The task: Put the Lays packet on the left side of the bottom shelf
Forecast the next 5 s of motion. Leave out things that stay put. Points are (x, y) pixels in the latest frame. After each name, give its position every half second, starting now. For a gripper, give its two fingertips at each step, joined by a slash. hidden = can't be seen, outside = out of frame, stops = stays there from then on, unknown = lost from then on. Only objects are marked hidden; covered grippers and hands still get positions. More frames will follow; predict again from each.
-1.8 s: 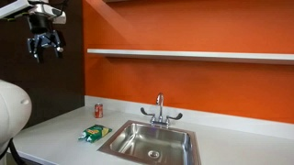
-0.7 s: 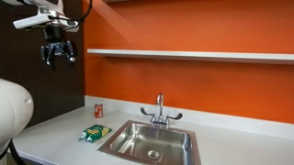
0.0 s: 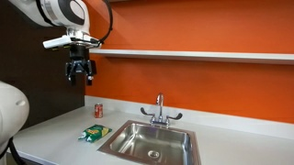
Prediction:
gripper: (90, 85)/(74, 86) (97, 97)/(82, 97) (97, 107)/(82, 106) (97, 116)/(82, 115) (100, 121)/(85, 121) (105, 122)/(91, 122) (107, 125)/(93, 125) (105, 129)/(92, 128) (101, 132)/(93, 131) (98, 130)/(97, 129) (98, 127)/(98, 127)

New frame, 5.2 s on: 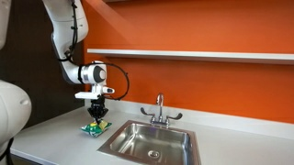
green Lays chips packet: (96, 128) (92, 115) (88, 103) (86, 85) (84, 64) (93, 52) (103, 40) (111, 34) (116, 38) (118, 41) (119, 42)
gripper: (98, 125)/(98, 125) (95, 114)/(94, 114) (90, 101)/(90, 101) (88, 84)/(88, 84) (86, 61)/(86, 61) (90, 38)/(89, 38) (102, 28)/(102, 28) (113, 31)/(112, 31) (117, 35)/(117, 35) (119, 38)/(118, 38) (120, 41)/(120, 41)

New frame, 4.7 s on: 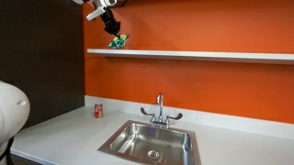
gripper: (119, 39)/(119, 39) (121, 42)/(121, 42) (123, 42)/(120, 44) (126, 40)/(118, 44) (126, 38)/(116, 42) (123, 35)/(113, 39) (116, 32)/(107, 36) (102, 33)/(92, 37) (93, 39)/(83, 45) (92, 51)/(81, 58) (96, 65)/(82, 71)

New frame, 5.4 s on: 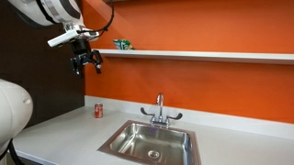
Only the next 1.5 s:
gripper: (100, 74)/(84, 79) (103, 82)/(87, 85) (109, 87)/(94, 90) (112, 90)/(97, 91)

